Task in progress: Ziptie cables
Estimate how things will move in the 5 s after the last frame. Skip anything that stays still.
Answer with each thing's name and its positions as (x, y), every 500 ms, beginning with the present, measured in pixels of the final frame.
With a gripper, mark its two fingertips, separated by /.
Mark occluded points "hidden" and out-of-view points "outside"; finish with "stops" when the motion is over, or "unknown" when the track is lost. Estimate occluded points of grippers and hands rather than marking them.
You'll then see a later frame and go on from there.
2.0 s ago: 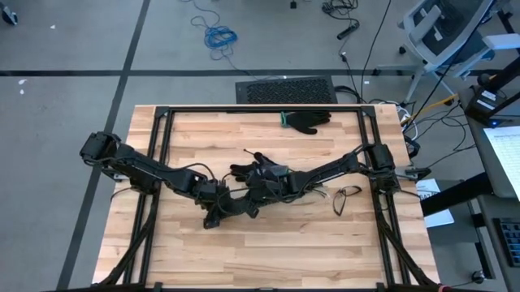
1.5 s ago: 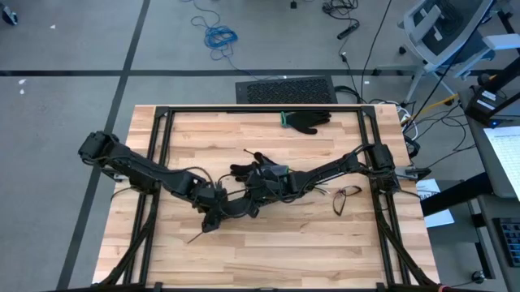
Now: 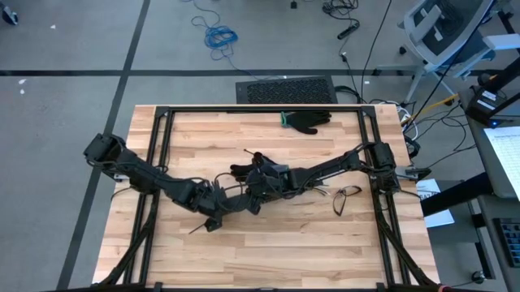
robot's right gripper: (246, 191)/(246, 191) (245, 183)/(245, 183) (250, 172)/(250, 172) (265, 190)/(265, 190) (261, 191)/(261, 191) (268, 192)/(268, 192) (256, 197)/(256, 197) (243, 197)/(243, 197) (271, 180)/(271, 180) (273, 189)/(273, 189) (259, 194)/(259, 194)

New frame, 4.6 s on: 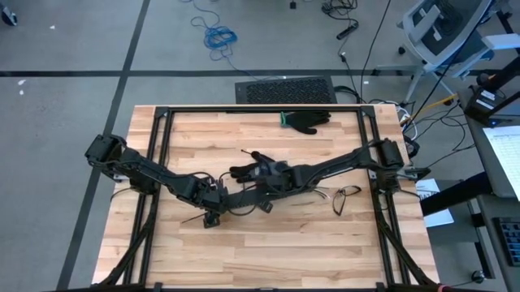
robot's left gripper: (218, 198)/(219, 211) (218, 199)/(219, 211) (218, 198)/(218, 211) (217, 197)/(217, 211) (213, 191)/(214, 208) (201, 192)/(203, 203) (208, 203)/(208, 203) (213, 209)/(213, 209) stops
robot's right gripper: (268, 191)/(268, 191) (258, 192)/(258, 192) (264, 185)/(264, 185) (264, 185)/(264, 185) (265, 180)/(265, 180) (284, 169)/(284, 169) (302, 158)/(302, 158) (316, 158)/(316, 158) (335, 173)/(335, 173) (326, 192)/(326, 192) (324, 193)/(324, 193)

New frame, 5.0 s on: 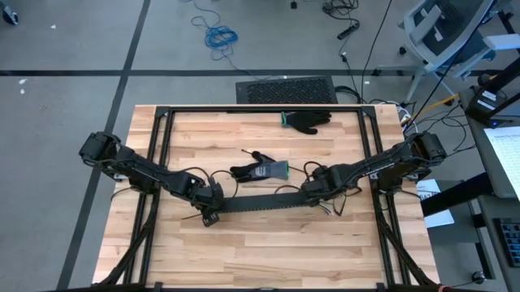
robot's left gripper: (214, 210)/(214, 210) (213, 210)/(213, 210) (203, 206)/(203, 207) (211, 181)/(214, 185) (213, 188)/(214, 198) (223, 192)/(223, 194) (219, 191)/(219, 191) (212, 206)/(212, 206) (213, 191)/(213, 191) (212, 184)/(212, 184) (209, 177)/(209, 177)
robot's right gripper: (324, 193)/(324, 193) (319, 196)/(319, 196) (331, 191)/(331, 191) (321, 182)/(321, 182) (318, 177)/(321, 170) (318, 185)/(319, 184) (321, 159)/(321, 159) (328, 154)/(328, 154) (350, 154)/(350, 154) (332, 194)/(332, 194) (321, 179)/(321, 179)

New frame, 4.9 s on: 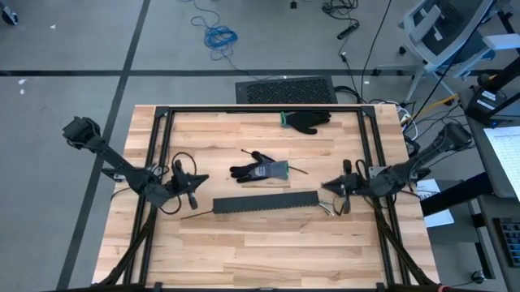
robot's left gripper: (210, 178)/(210, 178) (204, 175)/(204, 175) (209, 196)/(209, 196) (207, 202)/(207, 202) (206, 199)/(206, 199) (208, 200)/(208, 200) (205, 183)/(205, 183) (200, 152)/(200, 152) (199, 148)/(199, 148) (205, 168)/(205, 168) (206, 176)/(206, 176)
robot's right gripper: (321, 188)/(321, 188) (324, 167)/(324, 167) (319, 196)/(319, 196) (323, 202)/(323, 202) (323, 201)/(323, 201) (323, 201)/(323, 201) (323, 173)/(323, 173) (326, 162)/(326, 162) stops

